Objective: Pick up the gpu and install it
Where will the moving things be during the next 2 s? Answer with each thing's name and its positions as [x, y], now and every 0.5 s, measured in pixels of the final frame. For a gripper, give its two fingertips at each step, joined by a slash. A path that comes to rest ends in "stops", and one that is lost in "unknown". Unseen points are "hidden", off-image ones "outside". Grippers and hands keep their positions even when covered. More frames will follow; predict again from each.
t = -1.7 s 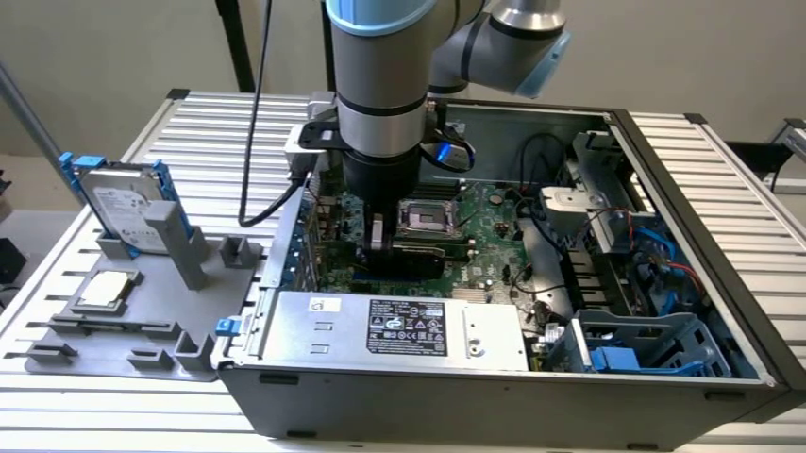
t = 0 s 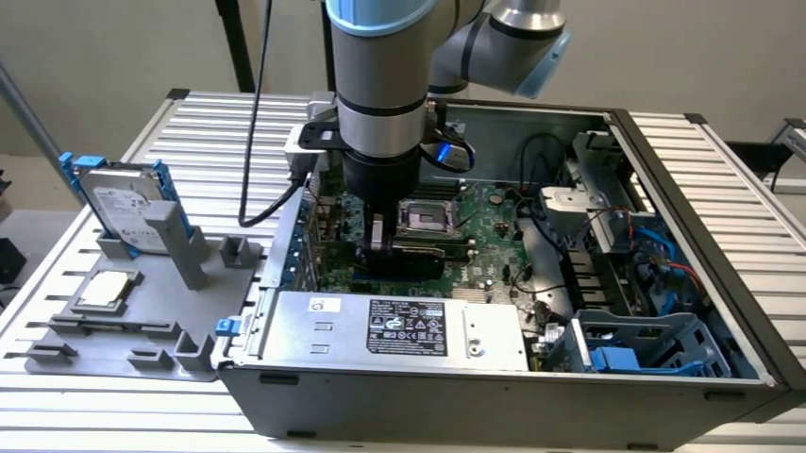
gripper: [383, 253]/[382, 264] [383, 250]/[382, 266] [383, 245]/[382, 261] [383, 234]/[382, 250] [383, 231]/[382, 242]

